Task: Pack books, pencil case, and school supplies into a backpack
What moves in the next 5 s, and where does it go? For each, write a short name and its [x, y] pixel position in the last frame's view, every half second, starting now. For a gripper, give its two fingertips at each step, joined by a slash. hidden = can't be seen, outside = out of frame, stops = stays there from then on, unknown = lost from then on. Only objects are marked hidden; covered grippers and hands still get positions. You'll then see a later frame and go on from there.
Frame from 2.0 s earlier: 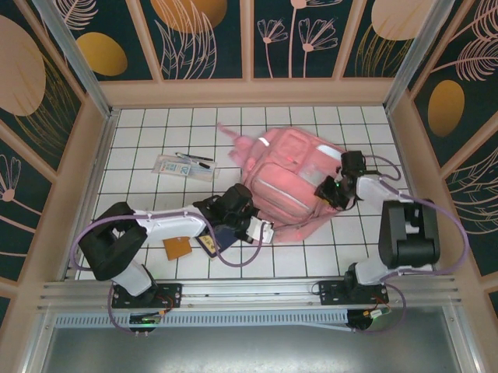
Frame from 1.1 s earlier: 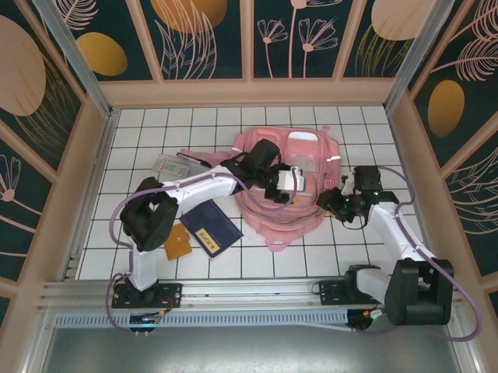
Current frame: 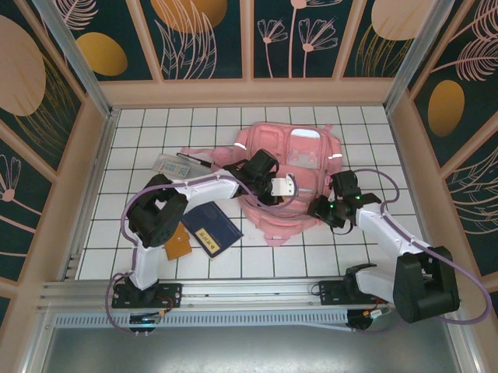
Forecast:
pink backpack: [286, 178] [285, 177] [285, 177] [283, 175] [280, 173] [279, 173] [278, 173] [277, 176] [275, 175] [275, 173] [274, 170]
robot's left gripper: [285, 196]/[285, 196] [282, 188]/[282, 188] [282, 189]/[282, 189] [282, 181]/[282, 194] [285, 200]/[283, 216] [281, 206]/[281, 216] [278, 217]/[278, 217] [270, 218]/[270, 218] [268, 213]/[268, 213] [266, 211]/[266, 211] [267, 207]/[267, 207]
robot's right gripper: [308, 210]/[317, 215] [305, 208]/[316, 212] [305, 215]/[312, 216] [306, 212]/[306, 212] [298, 209]/[298, 209] [298, 209]/[298, 209] [306, 212]/[306, 212] [302, 209]/[310, 211] [289, 212]/[300, 212] [285, 211]/[287, 211] [291, 204]/[291, 204]

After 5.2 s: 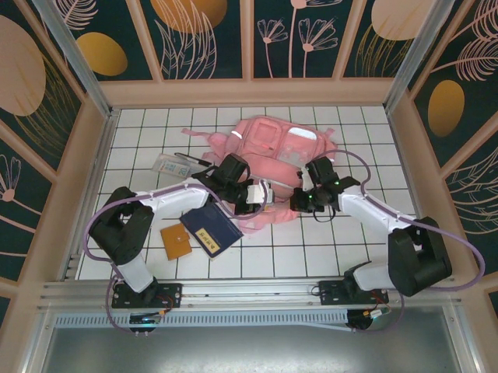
robot's left gripper: [267, 206]/[267, 206] [253, 209]/[253, 209] [258, 203]/[258, 203] [261, 202]/[261, 202] [260, 201]/[260, 201] [259, 199]/[259, 199] [254, 203]/[254, 203] [254, 199]/[254, 199] [249, 195]/[250, 201] [258, 196]/[266, 208] [268, 214]/[274, 228]
robot's right gripper: [291, 204]/[291, 204] [317, 202]/[317, 202] [290, 200]/[299, 200] [282, 206]/[289, 206] [279, 208]/[282, 207] [290, 199]/[290, 199] [299, 200]/[299, 200] [275, 208]/[275, 208] [271, 208]/[280, 205] [284, 201]/[288, 183] [287, 212]/[285, 199]

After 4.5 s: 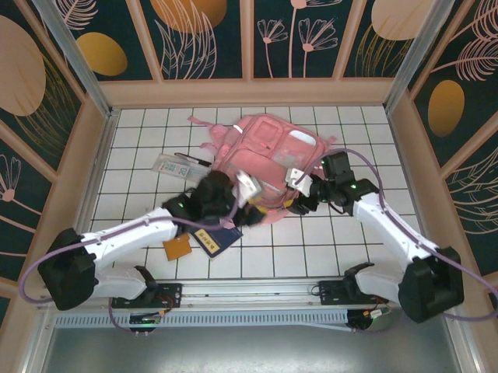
robot's left gripper: [260, 198]/[267, 210] [268, 214]/[274, 228] [269, 209]/[273, 221] [273, 212]/[274, 218] [272, 216]/[272, 216] [261, 198]/[268, 224] [271, 213]/[273, 224] [269, 215]/[270, 216] [265, 216]/[265, 217] [261, 211]/[263, 221] [273, 194]/[274, 207]
robot's right gripper: [284, 201]/[287, 184] [287, 212]/[285, 199] [286, 207]/[286, 207] [289, 209]/[289, 209] [287, 218]/[286, 204] [278, 212]/[278, 212] [278, 214]/[278, 214] [277, 213]/[277, 213] [275, 212]/[275, 212] [280, 214]/[280, 214] [281, 214]/[281, 214]

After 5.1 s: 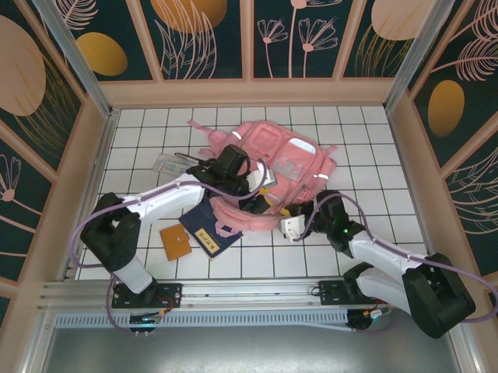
pink backpack: [269, 175] [269, 176] [269, 177] [272, 179] [279, 181] [286, 184] [291, 193] stops
robot's left gripper: [269, 193]/[272, 206] [229, 214]/[239, 211] [229, 221]/[239, 215] [230, 220]/[240, 214] [231, 218]/[239, 213] [235, 210]/[243, 208] [239, 207]/[248, 204] [218, 198]/[229, 190] [214, 205]/[226, 203] [223, 201]/[226, 214] [228, 208]/[228, 221]
robot's right gripper: [280, 215]/[279, 211] [264, 202]/[265, 188] [261, 208]/[269, 205] [262, 219]/[266, 218] [254, 220]/[254, 220] [243, 226]/[243, 226] [230, 224]/[230, 224] [221, 212]/[222, 209] [229, 212]/[233, 200] [247, 230]/[251, 219] [249, 232]/[253, 222]

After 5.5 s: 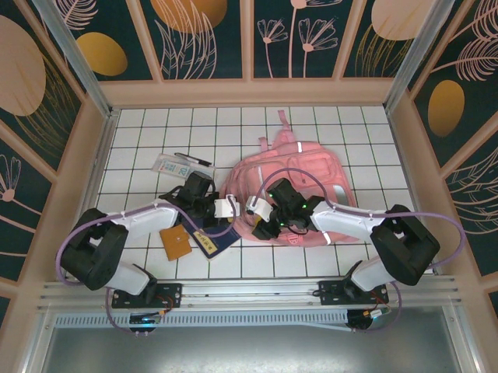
pink backpack: [289, 194] [291, 194] [294, 190] [296, 188] [299, 185] [301, 182] [304, 178] [313, 176] [313, 183] stops
robot's left gripper: [234, 211]/[234, 218] [234, 211]/[234, 211] [237, 206]/[238, 209] [239, 208]/[239, 208] [228, 195]/[228, 195] [247, 195]/[247, 195] [249, 195]/[249, 195] [248, 191]/[248, 191] [264, 184]/[266, 199] [272, 201]/[282, 206] [276, 209]/[289, 215]
robot's right gripper: [250, 231]/[253, 224] [252, 234]/[254, 224] [257, 227]/[257, 227] [260, 228]/[260, 227] [273, 226]/[273, 225] [266, 210]/[272, 194] [264, 209]/[264, 209] [288, 217]/[288, 216] [291, 225]/[291, 212] [302, 185]/[331, 171] [320, 171]/[350, 170]

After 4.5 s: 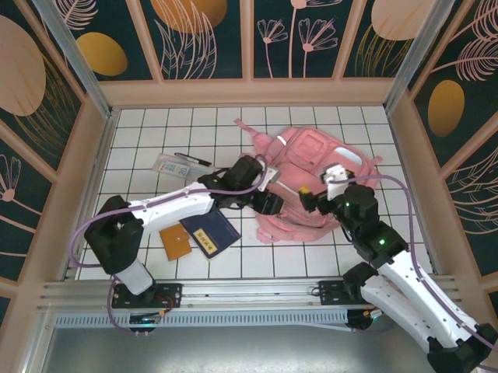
robot's left gripper: [272, 201]/[282, 206] [277, 209]/[289, 215] [280, 213]/[291, 220] [282, 219]/[285, 221] [291, 203]/[291, 203] [288, 202]/[288, 202] [290, 203]/[290, 203] [276, 218]/[276, 218] [274, 221]/[274, 221] [260, 211]/[260, 211] [249, 208]/[249, 208]
robot's right gripper: [301, 186]/[330, 171] [320, 172]/[350, 170] [314, 172]/[343, 168] [311, 175]/[338, 171] [293, 213]/[304, 189] [289, 221]/[296, 198] [291, 217]/[291, 217] [293, 218]/[293, 218] [292, 222]/[292, 222] [304, 228]/[304, 227] [287, 216]/[294, 196]

